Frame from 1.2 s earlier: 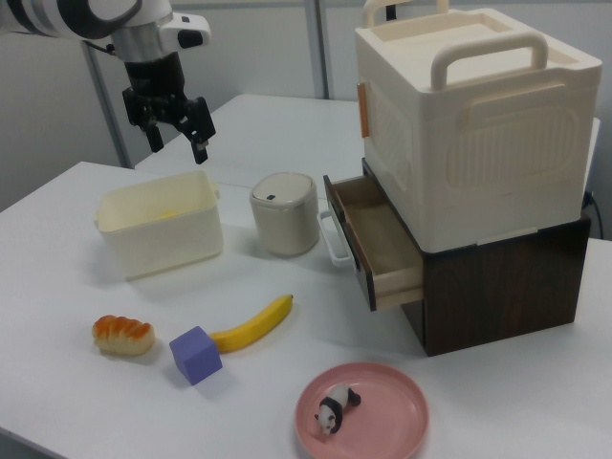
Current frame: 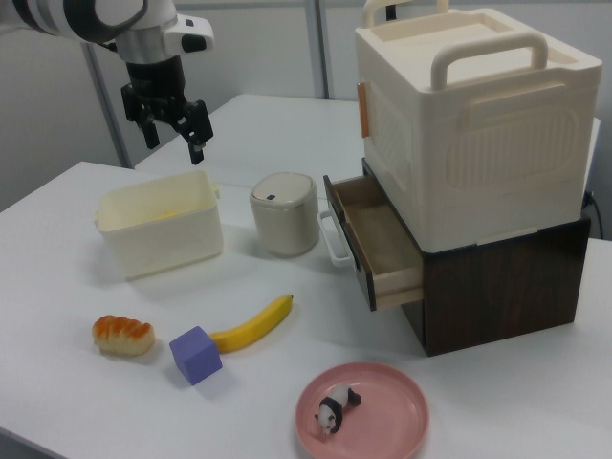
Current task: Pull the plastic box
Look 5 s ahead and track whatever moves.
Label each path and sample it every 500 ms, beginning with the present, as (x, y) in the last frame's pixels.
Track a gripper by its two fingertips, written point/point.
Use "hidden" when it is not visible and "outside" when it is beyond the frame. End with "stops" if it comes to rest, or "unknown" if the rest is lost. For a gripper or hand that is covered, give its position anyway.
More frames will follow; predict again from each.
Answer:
cream plastic box: (161, 225) (161, 225) (161, 225) (161, 225) (161, 225) (161, 225) (160, 225) (161, 230) (164, 239) (167, 248) (169, 253)
gripper: (197, 162)/(157, 148) (198, 161)/(157, 147) (199, 159)/(158, 146) (202, 169)/(159, 163) (188, 183)/(145, 190) (185, 209)/(145, 222) (187, 213)/(147, 227) (189, 232)/(148, 246) (193, 244)/(150, 256) (195, 248)/(151, 260) (198, 243)/(153, 257)

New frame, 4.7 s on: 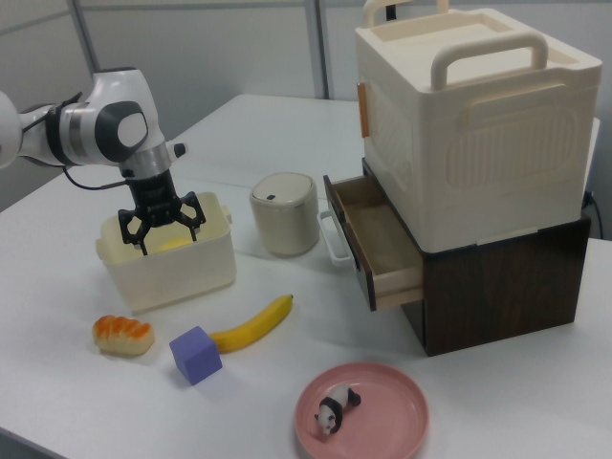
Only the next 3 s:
gripper: (195, 247)/(150, 259) (199, 236)/(154, 248) (193, 176)/(153, 172) (191, 171)/(158, 158) (195, 182)/(163, 168) stops

